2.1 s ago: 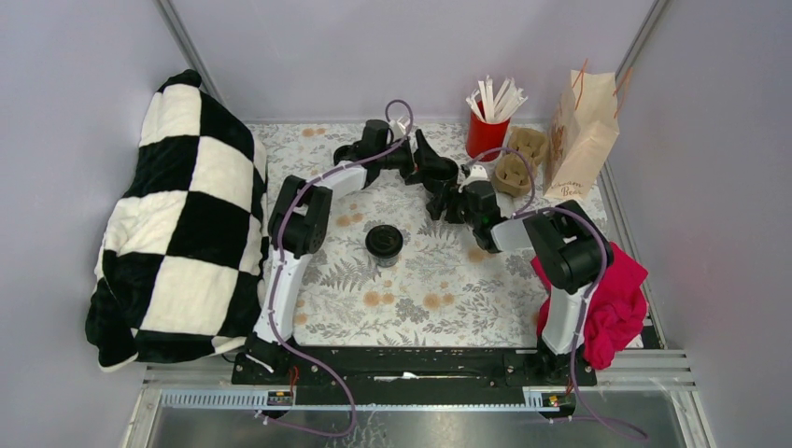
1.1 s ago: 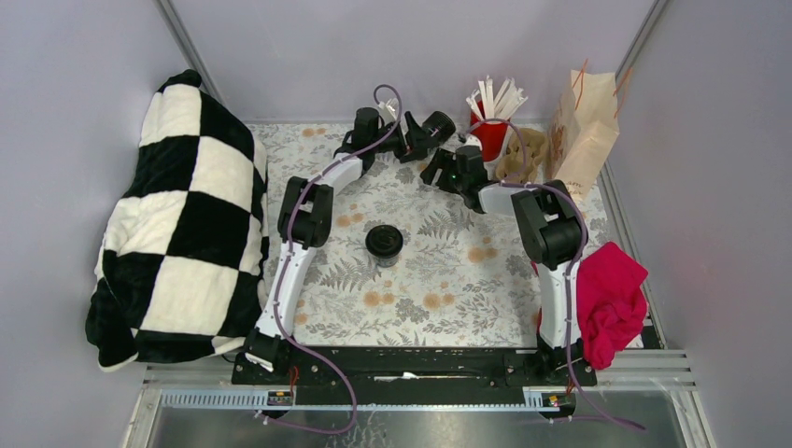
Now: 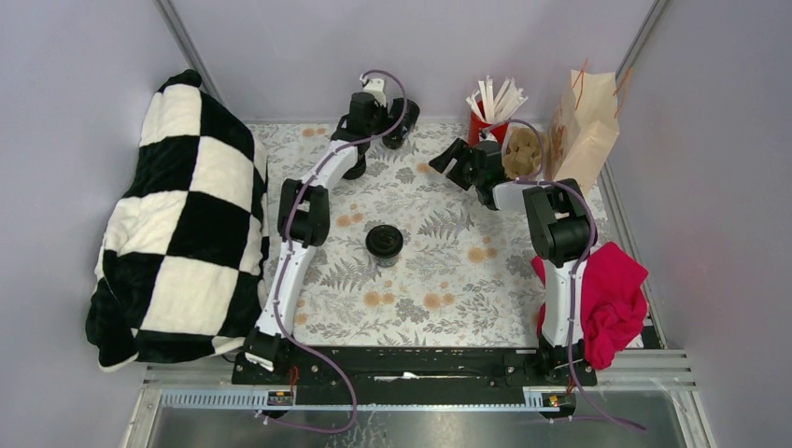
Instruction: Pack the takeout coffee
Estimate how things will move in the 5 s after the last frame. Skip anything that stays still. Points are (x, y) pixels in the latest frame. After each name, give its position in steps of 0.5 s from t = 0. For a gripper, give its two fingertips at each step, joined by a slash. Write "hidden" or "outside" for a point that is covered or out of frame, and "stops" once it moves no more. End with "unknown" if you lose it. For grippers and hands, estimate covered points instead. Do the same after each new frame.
open black cup: (400, 124) (400, 130) (402, 136) (408, 144) (413, 150) (411, 151) (408, 152) (405, 154) (401, 161) (400, 187) (389, 212)
open black cup: (401, 120) (402, 126) (405, 133) (412, 141) (418, 146) (418, 145) (418, 144) (418, 142) (419, 142) (428, 165) (428, 189)
robot's left gripper: (374, 118)/(401, 120) (387, 135)/(404, 137) (390, 151)/(407, 152) (394, 156)/(406, 159) (402, 157)/(408, 163) (403, 166)/(407, 170) (403, 165)/(407, 169) (391, 157)/(408, 160) (393, 158)/(409, 161) (406, 160)/(415, 170) (398, 161)/(413, 165)
robot's right gripper: (430, 163)/(447, 174) (430, 162)/(447, 173) (430, 168)/(449, 176) (431, 143)/(450, 144) (421, 129)/(432, 127) (418, 139)/(422, 140) (414, 144)/(414, 144) (412, 133)/(412, 133) (409, 135)/(409, 135) (425, 162)/(425, 162) (424, 177)/(424, 177)

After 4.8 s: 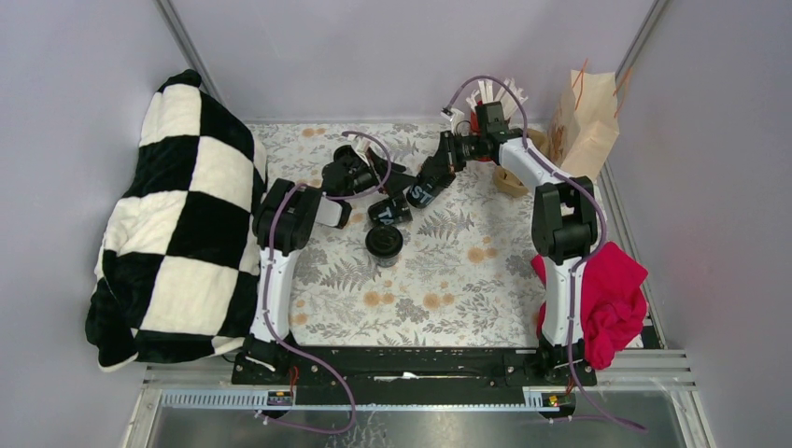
black lidded coffee cup: (384, 244) (384, 244) (384, 244) (388, 253) (390, 257) (390, 257) (404, 287) (416, 297) (429, 306) (442, 298) (455, 283)
open black cup: (390, 212) (387, 213) (385, 212) (391, 214) (386, 218) (385, 220) (387, 237) (390, 235) (393, 233) (403, 213) (418, 177)
open black cup: (429, 187) (426, 194) (422, 193) (422, 192) (420, 198) (418, 199) (418, 206) (419, 206) (419, 206) (423, 196) (424, 166)
robot's left gripper: (405, 166)/(416, 175) (365, 149)/(388, 141) (349, 213)/(362, 205) (377, 216)/(384, 207) (378, 195)/(395, 179) (345, 221)/(363, 207) (383, 215)/(390, 207) (348, 224)/(370, 209) (369, 263)/(379, 254) (395, 237)/(402, 230) (418, 198)/(425, 191)
robot's right gripper: (424, 174)/(424, 174) (421, 182)/(421, 182) (419, 180)/(419, 180) (412, 186)/(412, 186) (412, 187)/(412, 187) (410, 188)/(411, 188) (409, 195)/(409, 196) (414, 192)/(415, 192) (412, 194)/(412, 194) (415, 189)/(415, 189) (414, 163)/(415, 163)

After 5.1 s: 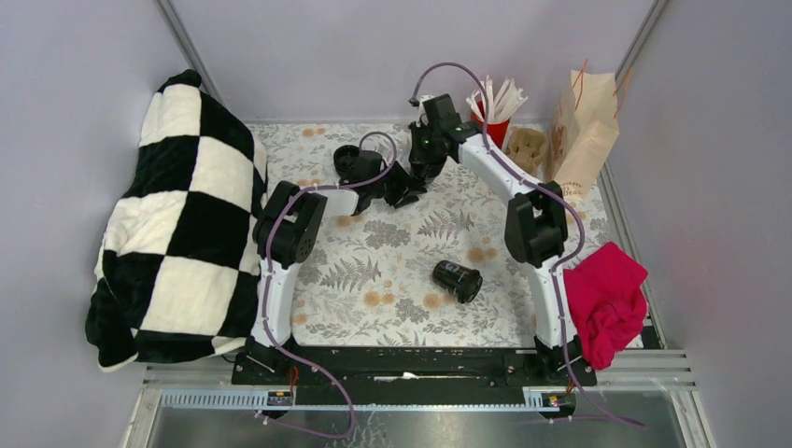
black lidded coffee cup: (457, 281) (460, 275) (460, 275) (456, 282) (449, 292) (435, 300) (420, 301) (417, 300) (417, 296) (412, 299) (377, 330)
robot's left gripper: (418, 197)/(425, 189) (389, 206)/(401, 197) (382, 222)/(402, 213) (412, 247)/(433, 244) (425, 264)/(443, 262) (417, 274)/(436, 271) (413, 282)/(425, 280) (387, 269)/(413, 264) (391, 293)/(404, 289) (403, 279)/(411, 275) (388, 283)/(407, 277)
robot's right gripper: (412, 160)/(412, 160) (403, 162)/(411, 159) (392, 159)/(422, 148) (458, 218)/(491, 215) (463, 279)/(485, 286) (442, 305)/(459, 313) (426, 283)/(440, 290) (424, 277)/(449, 281) (421, 294)/(439, 296) (416, 291)/(431, 292) (402, 273)/(422, 272)

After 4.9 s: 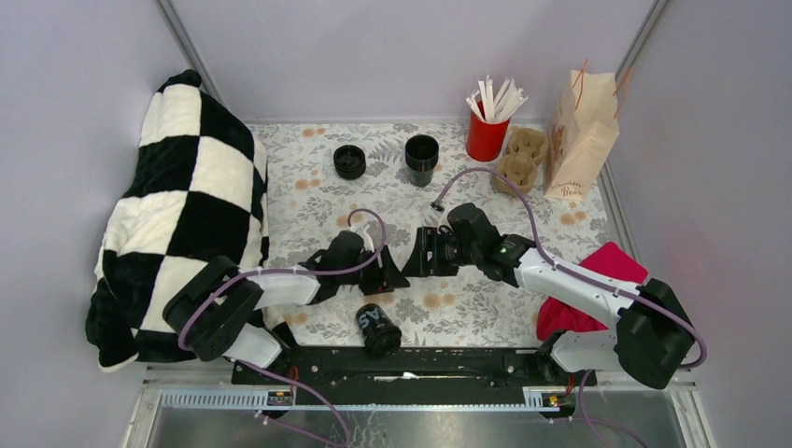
black lidded coffee cup: (377, 329) (370, 332) (367, 337) (371, 329) (397, 276) (409, 243) (411, 232) (414, 228) (416, 227) (443, 224) (490, 229)
robot's left gripper: (394, 287)/(408, 282) (347, 294)/(375, 282) (344, 335)/(373, 319) (361, 333)/(381, 321) (396, 284)/(405, 265) (416, 242)/(411, 221) (414, 234)/(408, 213) (416, 230)/(409, 210) (416, 231)/(409, 209) (398, 251)/(393, 220) (359, 226)/(374, 206)
robot's right gripper: (402, 272)/(421, 272) (391, 305)/(413, 297) (378, 311)/(400, 309) (392, 305)/(417, 299) (418, 268)/(448, 252) (413, 235)/(446, 222) (406, 236)/(436, 229) (405, 234)/(434, 227) (406, 233)/(433, 228) (418, 233)/(446, 228) (494, 224)/(524, 227)

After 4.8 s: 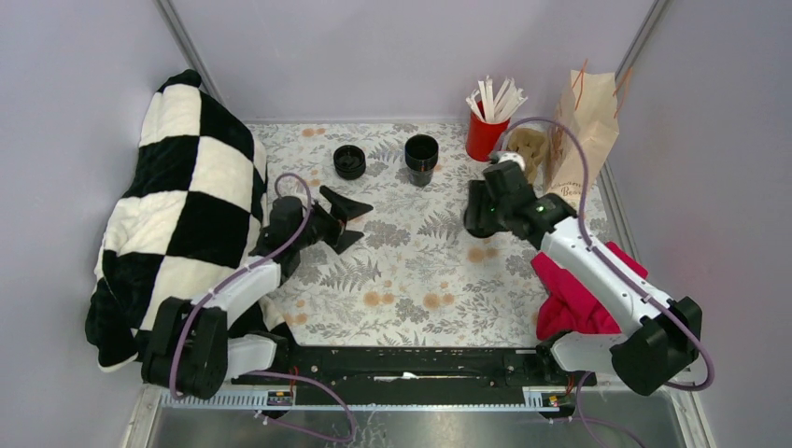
black lidded coffee cup: (480, 219) (506, 244) (516, 261) stops
robot's left gripper: (363, 232)/(372, 207) (372, 239)/(393, 227) stops
robot's right gripper: (469, 219)/(498, 220) (507, 245)/(537, 248) (503, 259)/(534, 261) (504, 229)/(542, 232) (487, 172)/(510, 173) (488, 168)/(504, 170) (487, 172)/(503, 174) (490, 169)/(505, 171) (496, 169)/(501, 170) (500, 167)/(503, 168) (507, 164)/(510, 164)

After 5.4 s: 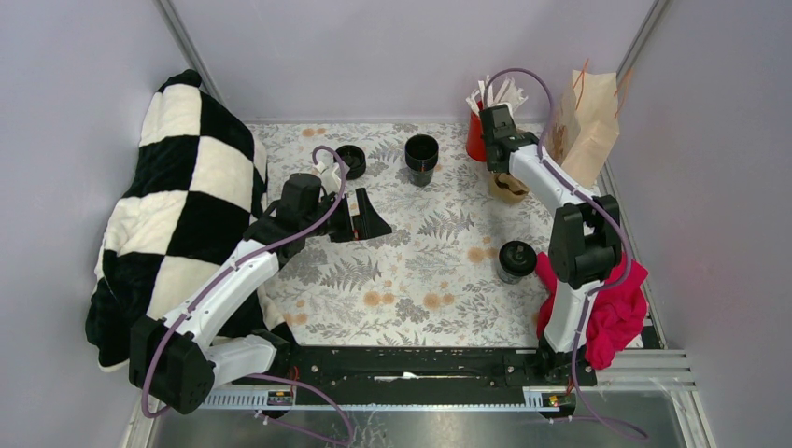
brown cardboard cup carrier: (515, 165) (513, 165) (511, 166) (507, 171) (455, 183) (414, 213) (401, 245) (401, 265) (403, 273) stops
robot's left gripper: (366, 232)/(391, 229) (366, 231)/(391, 227) (366, 231)/(391, 227) (366, 231)/(391, 228) (375, 217)/(395, 216) (346, 162)/(369, 171) (340, 201)/(359, 215) (344, 219)/(348, 257) (350, 237)/(345, 264) (356, 245)/(349, 264) (354, 250)/(354, 250)
robot's right gripper: (504, 166)/(506, 165) (506, 161)/(507, 161) (514, 158)/(515, 157) (512, 164)/(513, 164) (482, 192)/(482, 192) (450, 220)/(450, 220) (441, 242)/(441, 241) (454, 257)/(454, 256) (463, 264)/(463, 263) (464, 262)/(463, 261) (463, 266)/(457, 243)

